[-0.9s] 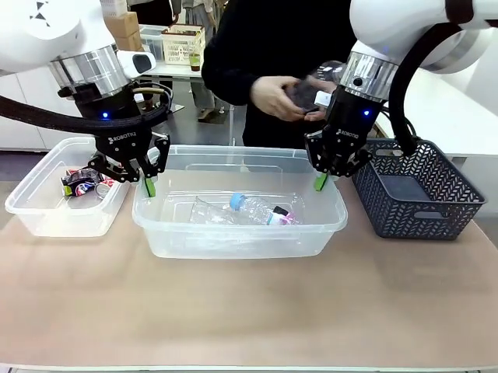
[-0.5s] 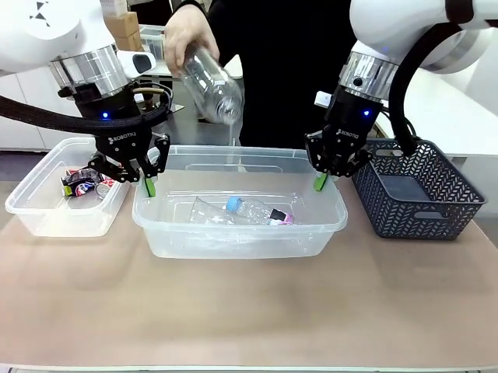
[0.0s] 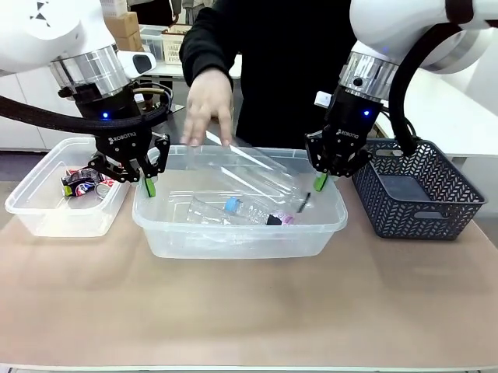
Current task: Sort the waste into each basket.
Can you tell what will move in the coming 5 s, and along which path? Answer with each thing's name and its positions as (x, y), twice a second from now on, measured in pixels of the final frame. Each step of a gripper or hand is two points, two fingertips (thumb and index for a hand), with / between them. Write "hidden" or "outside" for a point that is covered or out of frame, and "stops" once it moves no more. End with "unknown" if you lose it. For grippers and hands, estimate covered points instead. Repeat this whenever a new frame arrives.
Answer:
clear plastic bin: (240, 202) (240, 202) (239, 195) (238, 188) (239, 178) (242, 166) (243, 159) (242, 158) (242, 159) (243, 165) (241, 166)
large clear plastic bottle: (243, 169) (249, 192) (248, 189) (248, 185) (248, 177) (250, 164) (250, 156) (250, 155) (250, 156) (251, 163) (250, 165)
small bottle with blue cap: (259, 213) (263, 228) (261, 225) (259, 221) (259, 211) (261, 195) (262, 185) (261, 184) (261, 186) (262, 193) (261, 194)
clear plastic cup: (214, 217) (185, 211) (184, 205) (183, 198) (187, 188) (194, 176) (198, 168) (197, 167) (197, 167) (199, 172) (198, 174)
hand on the left: (226, 145)/(195, 145) (214, 125)/(213, 131) (201, 123)/(213, 138) (187, 120)/(213, 146) (184, 118)/(211, 149) (187, 116)/(207, 147) (188, 115)/(204, 147) (186, 116)/(203, 146) (186, 118)/(203, 147) (188, 124)/(206, 151) (186, 125)/(205, 153)
hand on the right: outside (315, 122)/(311, 133) (311, 126)/(301, 146) (307, 130)/(290, 159) (304, 128)/(287, 159) (302, 121)/(288, 150) (300, 117)/(289, 145) (298, 118)/(289, 145) (296, 119)/(289, 147) (293, 124)/(288, 153) (292, 126)/(286, 154)
robot's left gripper: (154, 195)/(152, 195) (154, 195)/(152, 195) (154, 195)/(152, 195) (155, 192)/(153, 193) (170, 160)/(168, 161) (177, 158)/(175, 158) (177, 157)/(176, 157) (182, 155)/(170, 158) (188, 141)/(163, 148) (181, 124)/(143, 136) (180, 130)/(142, 143)
robot's right gripper: (320, 191)/(317, 190) (320, 191)/(317, 190) (320, 191)/(317, 190) (319, 188)/(316, 188) (308, 150)/(306, 149) (308, 146)/(305, 145) (308, 146)/(306, 146) (312, 147)/(303, 145) (314, 132)/(295, 127) (338, 118)/(303, 110) (342, 130)/(304, 122)

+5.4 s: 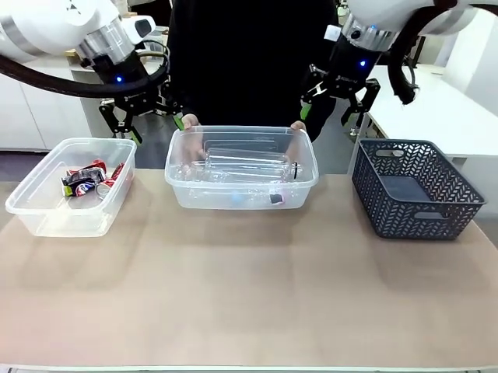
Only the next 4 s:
clear plastic bin: (241, 167) (243, 170) (220, 176) (191, 183) (167, 189) stops
large clear plastic bottle: (250, 166) (251, 168) (230, 174) (204, 180) (183, 185) stops
small bottle with blue cap: (261, 196) (262, 197) (227, 199) (184, 200) (149, 201) stops
clear plastic cup: (198, 175) (201, 177) (191, 173) (177, 169) (166, 165) stops
hand on the left: (187, 126)/(205, 154) (187, 129)/(207, 157) (182, 134)/(198, 155) (176, 139)/(188, 152) (170, 143)/(179, 149) outside outside outside (219, 167)/(216, 175)
hand on the right: (293, 127)/(286, 155) (293, 130)/(286, 158) (279, 136)/(273, 159) (263, 143)/(257, 161) (256, 150)/(250, 163) (285, 161)/(285, 173) (314, 171)/(319, 182) (329, 170)/(334, 181) (338, 170)/(342, 181)
robot's left gripper: (181, 129)/(142, 142) (181, 131)/(142, 144) (137, 111)/(108, 143) (76, 72)/(86, 128) (71, 77)/(81, 133) stops
robot's right gripper: (341, 125)/(303, 117) (337, 129)/(299, 121) (382, 115)/(352, 71) (476, 107)/(491, 33) (489, 109)/outside stops

